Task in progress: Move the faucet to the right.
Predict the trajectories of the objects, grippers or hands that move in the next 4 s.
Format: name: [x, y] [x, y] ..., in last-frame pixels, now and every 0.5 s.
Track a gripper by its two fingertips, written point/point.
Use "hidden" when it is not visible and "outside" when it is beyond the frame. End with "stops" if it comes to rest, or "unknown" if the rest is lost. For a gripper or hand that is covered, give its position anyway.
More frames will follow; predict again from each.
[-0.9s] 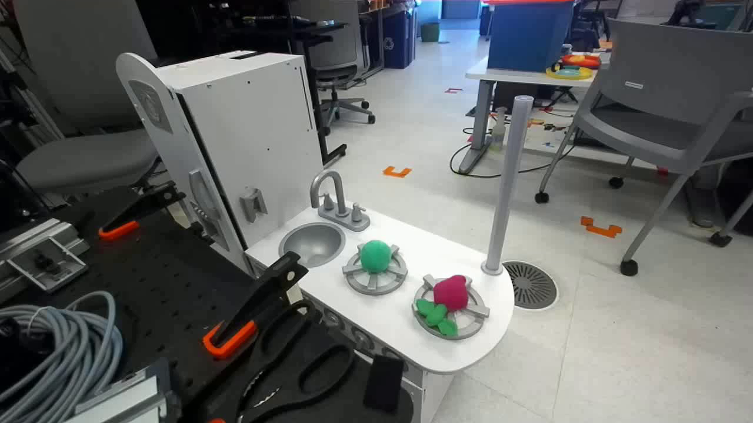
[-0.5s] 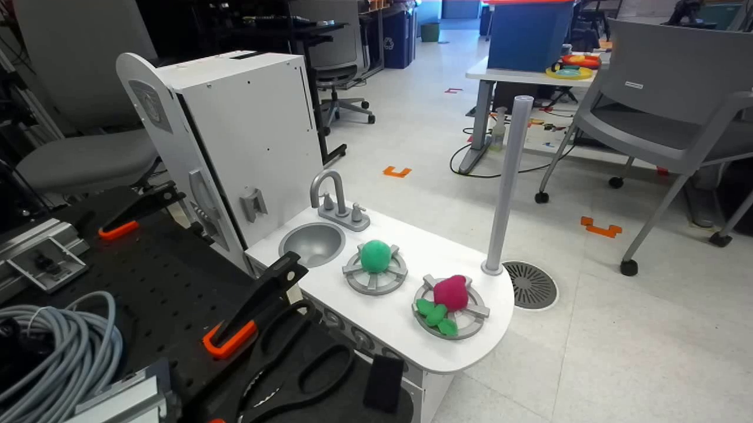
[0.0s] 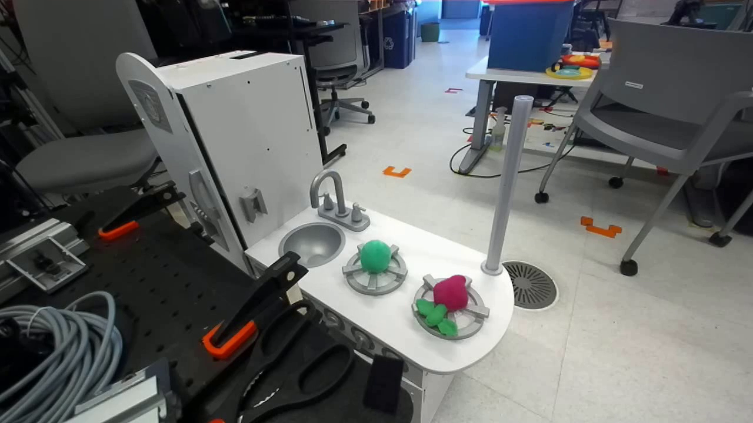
gripper: [223, 39]/[195, 44] [315, 149]/[281, 137] [326, 172]/[294, 160] [333, 190]/[303, 178] [333, 212]/[305, 201] [337, 214]/[308, 206] [346, 205]/[316, 199] [405, 205]/[373, 196] [448, 197]/[412, 187]

